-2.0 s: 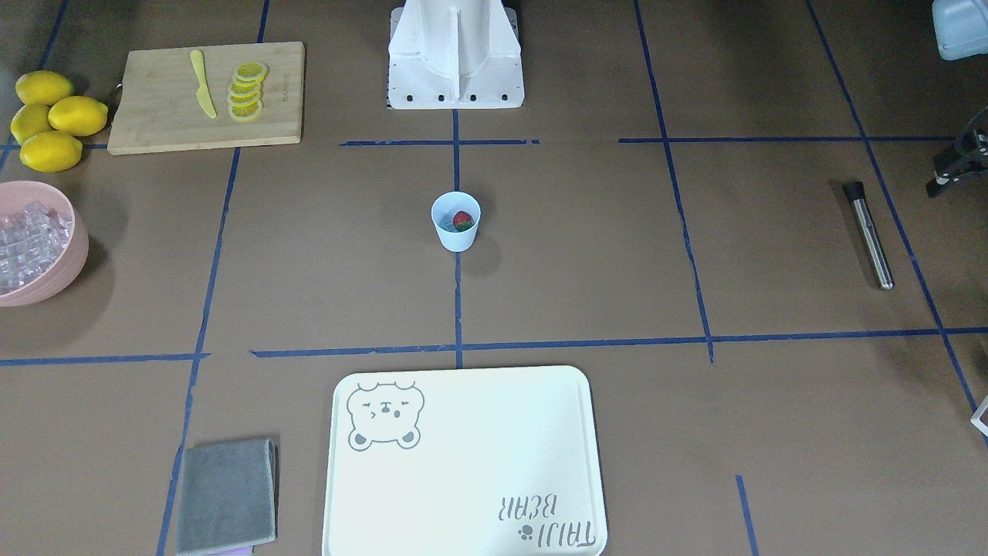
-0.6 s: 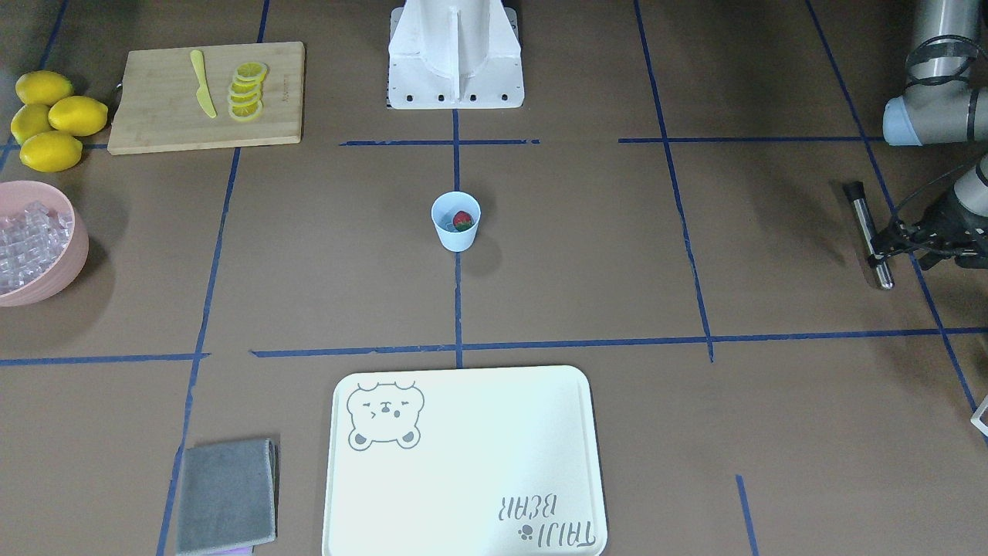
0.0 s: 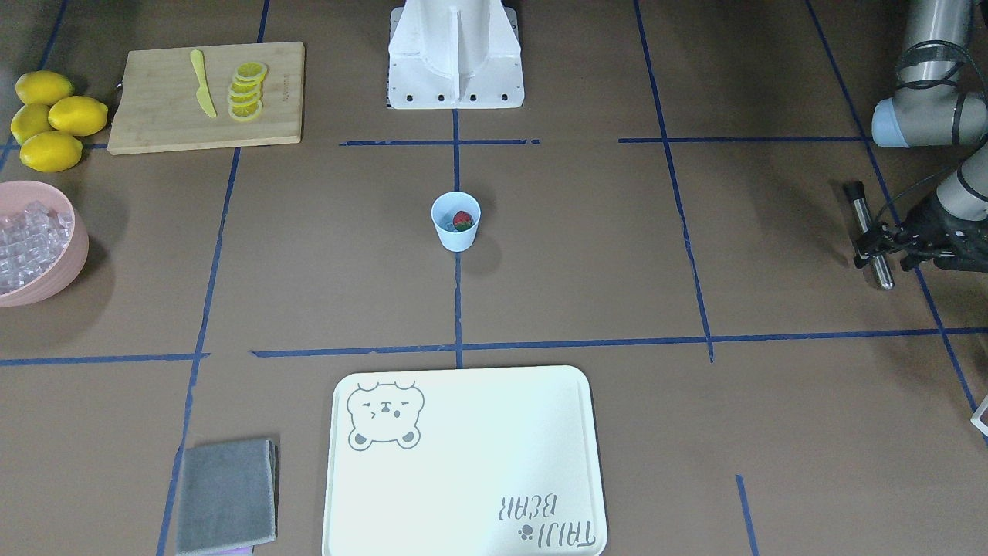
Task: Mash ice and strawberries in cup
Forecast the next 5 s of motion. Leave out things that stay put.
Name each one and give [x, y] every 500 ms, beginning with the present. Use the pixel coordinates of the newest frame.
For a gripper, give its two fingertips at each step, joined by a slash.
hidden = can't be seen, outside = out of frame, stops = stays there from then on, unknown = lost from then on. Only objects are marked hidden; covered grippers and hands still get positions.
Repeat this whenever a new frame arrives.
metal muddler with black tip: [869, 235] [869, 235] [848, 247] [805, 251] [680, 218] [558, 181] [472, 147] [447, 150] [444, 169] stops
robot's left gripper: [902, 267]/[857, 265] [881, 270]/[865, 269] [865, 283]/[849, 279] [817, 294]/[800, 282] [683, 250]/[669, 233] [539, 183]/[529, 164] [457, 130]/[447, 116] [431, 132]/[421, 119] [429, 151]/[418, 139] stops

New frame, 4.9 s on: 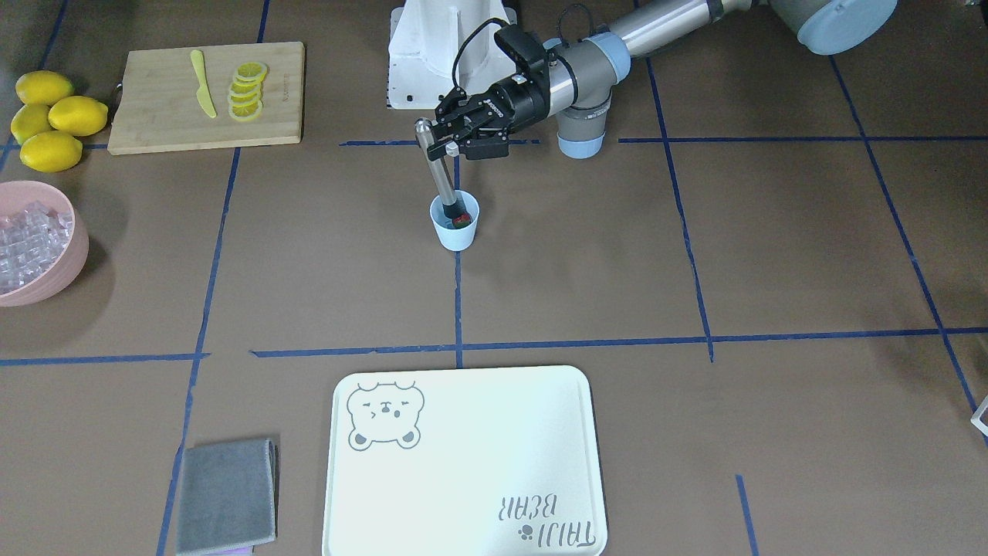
metal muddler with black tip: [440, 171] [441, 174] [438, 171] [433, 168] [438, 178] [459, 215] [489, 246] [600, 241] [711, 236] [820, 230] [848, 235]
robot's left gripper: [426, 157]/[416, 145] [427, 160]/[418, 148] [422, 149]/[412, 136] [420, 139]/[409, 123] [431, 181]/[418, 163] [453, 237]/[437, 220] [492, 278]/[475, 265] [599, 308]/[580, 301] [712, 289]/[694, 288] [834, 271]/[815, 270] [898, 264]/[880, 264]

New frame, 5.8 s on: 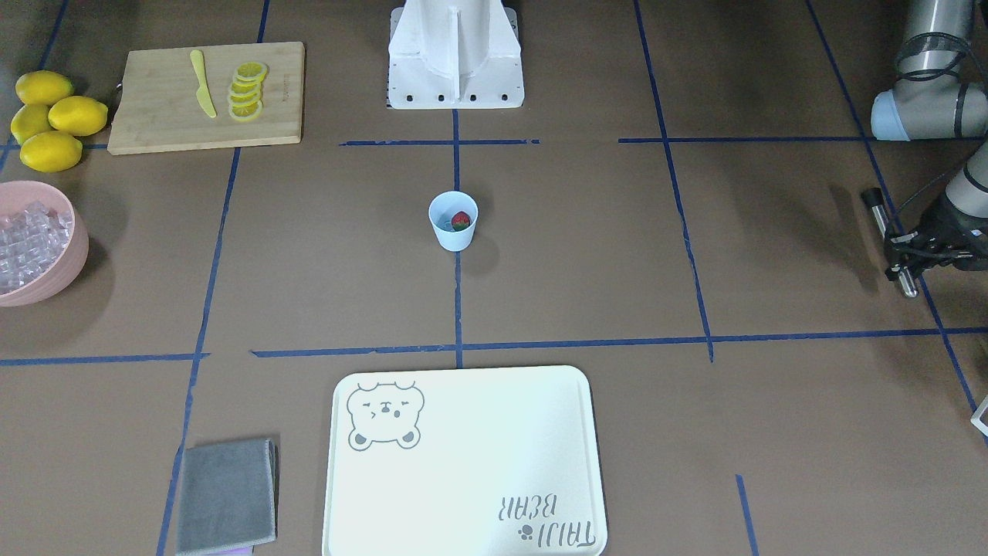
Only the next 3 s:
robot's left gripper: [907, 277]/[890, 278] [917, 272]/[886, 273] [967, 257]/[912, 253] outside outside stops

